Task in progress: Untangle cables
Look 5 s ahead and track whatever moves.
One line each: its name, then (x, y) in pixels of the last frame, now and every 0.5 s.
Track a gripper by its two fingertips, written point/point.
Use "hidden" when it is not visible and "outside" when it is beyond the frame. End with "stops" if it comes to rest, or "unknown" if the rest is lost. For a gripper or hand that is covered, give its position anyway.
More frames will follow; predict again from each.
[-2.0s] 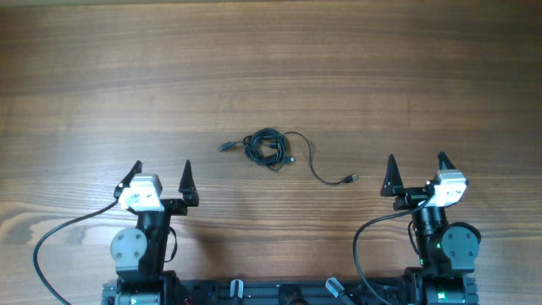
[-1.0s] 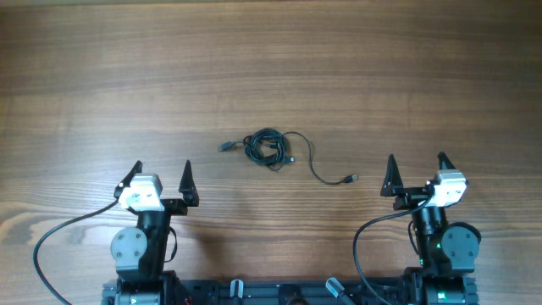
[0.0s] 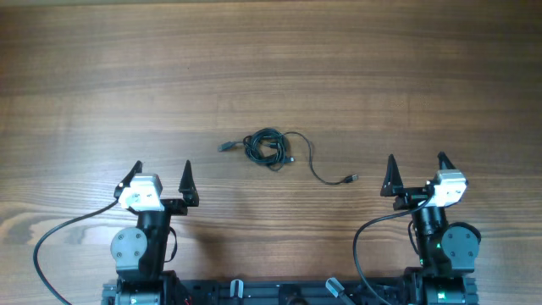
tangled black cables: (273, 151) (273, 151) (273, 151) (273, 151) (273, 151) (273, 151) (276, 151) (267, 166) (250, 184) (245, 169) (250, 164)
robot's left gripper: (141, 162)/(187, 162) (144, 156)/(191, 160) (142, 152)/(188, 154) (179, 138)/(215, 141) (197, 138)/(225, 135) (241, 157)/(257, 143) (261, 156)/(262, 155) (240, 171)/(240, 171) (226, 174)/(238, 168) (213, 139)/(213, 139) (262, 159)/(262, 159)
robot's right gripper: (392, 156)/(438, 153) (392, 156)/(438, 153) (392, 156)/(438, 153) (392, 156)/(438, 153) (392, 156)/(438, 153) (392, 156)/(439, 153) (392, 156)/(439, 153) (392, 156)/(438, 153) (392, 156)/(438, 153) (394, 154)/(441, 153) (344, 169)/(357, 149)

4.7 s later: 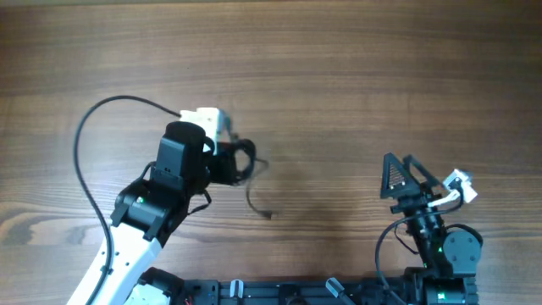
tangled black cables: (243, 163) (254, 165) (266, 168) (270, 165) (272, 169) (275, 175) (272, 174) (272, 172) stops
robot's left gripper: (230, 145)/(230, 145) (267, 150)/(267, 150) (271, 153)/(271, 153) (200, 126)/(201, 126) (203, 127)/(231, 130) (263, 132)/(281, 152) (216, 114)/(217, 114) (182, 128)/(218, 121) (246, 148)/(258, 117) (267, 151)/(278, 128) (275, 112)/(275, 111)
robot's right gripper: (388, 155)/(406, 157) (316, 174)/(318, 159) (286, 165)/(287, 162) (284, 163)/(284, 162) (284, 173)/(284, 173) (284, 175)/(284, 175) (284, 176)/(284, 176) (284, 176)/(284, 175) (286, 172)/(287, 172) (288, 171)/(288, 171) (288, 176)/(288, 176)

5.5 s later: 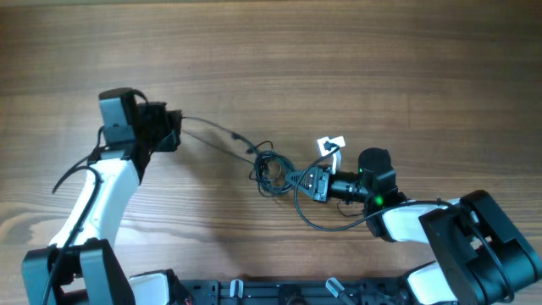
tangled black cables: (263, 165) (271, 170) (274, 170) (276, 169) (273, 168) (264, 170) (258, 172) (266, 166) (271, 158) (276, 152) (282, 138)
robot's left gripper: (179, 115)/(179, 113) (167, 147)/(155, 108) (252, 142)/(253, 101) (242, 151)/(243, 121) (247, 140)/(248, 136) (181, 117)/(181, 116) (265, 90)/(265, 90) (215, 113)/(216, 82) (245, 151)/(259, 127) (258, 137)/(264, 128) (259, 150)/(273, 133)
robot's right gripper: (287, 177)/(288, 176) (288, 175)/(289, 175) (289, 173)/(290, 173) (290, 174)/(290, 174) (290, 174)/(290, 174) (283, 174)/(283, 174) (265, 195)/(265, 194) (282, 168)/(282, 167) (283, 161)/(283, 161) (285, 158)/(285, 158) (294, 133)/(294, 133)

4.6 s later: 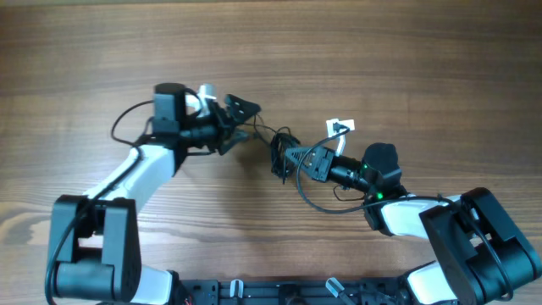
tangled black cables: (279, 149) (283, 136) (251, 118) (250, 116) (262, 118) (262, 114) (258, 108) (256, 103) (271, 109) (282, 118) (279, 134)
robot's left gripper: (247, 132)/(261, 110) (268, 155)/(283, 140) (251, 122)/(251, 122) (232, 106)/(232, 106) (249, 108)/(249, 108) (259, 113)/(259, 113) (240, 94)/(240, 94) (239, 92)/(239, 92) (267, 97)/(267, 97) (272, 103)/(272, 103) (269, 128)/(269, 128)
robot's right gripper: (287, 152)/(287, 152) (294, 132)/(294, 132) (283, 149)/(288, 152) (292, 128)/(290, 151) (284, 108)/(277, 136) (301, 100)/(293, 122) (289, 103)/(282, 128) (290, 101)/(282, 123) (295, 103)/(289, 120) (312, 107)/(312, 109) (308, 102)/(308, 102)

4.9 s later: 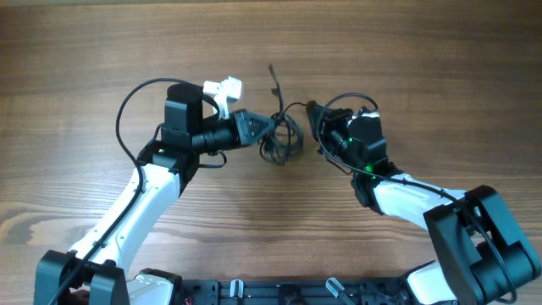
tangled black cables: (281, 134) (273, 135) (267, 137) (271, 141) (263, 145) (251, 131) (248, 119) (268, 110) (288, 105) (299, 119) (295, 140)
robot's left gripper: (272, 122)/(272, 122) (255, 123)/(255, 123) (262, 124)/(262, 124) (270, 130)/(270, 130) (259, 133)/(260, 133) (233, 110)/(233, 110) (234, 104)/(234, 104) (262, 101)/(262, 101) (279, 86)/(279, 86) (294, 110)/(294, 110) (292, 119)/(292, 119)
robot's right gripper: (309, 105)/(309, 106) (288, 120)/(288, 120) (291, 128)/(297, 143) (293, 132)/(293, 135) (305, 106)/(307, 107) (293, 126)/(298, 145) (286, 116)/(281, 146) (300, 103)/(291, 134) (308, 94)/(298, 121) (338, 89)/(338, 89) (299, 122)/(299, 122)

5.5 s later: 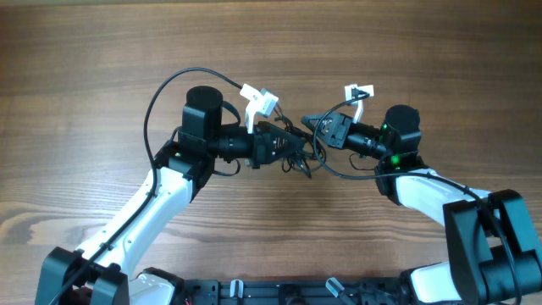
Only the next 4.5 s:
tangled black cables: (301, 152) (297, 154) (276, 148) (265, 148) (268, 149) (268, 141) (254, 148) (248, 157) stops
robot's left gripper: (303, 143)/(303, 143) (308, 152)/(308, 152) (258, 127)/(258, 127) (253, 125)/(253, 125) (262, 129)/(262, 129) (239, 149)/(239, 148) (182, 161)/(183, 159) (231, 150)/(250, 133) (207, 138)/(226, 112) (199, 158)/(221, 127)
robot's right gripper: (303, 118)/(303, 118) (314, 108)/(316, 109) (328, 108)/(335, 118) (277, 130)/(283, 135) (272, 132)/(277, 137) (328, 83)/(328, 83) (372, 95)/(369, 108) (329, 120)/(338, 138) (307, 137)/(313, 148) (256, 163)/(265, 179)

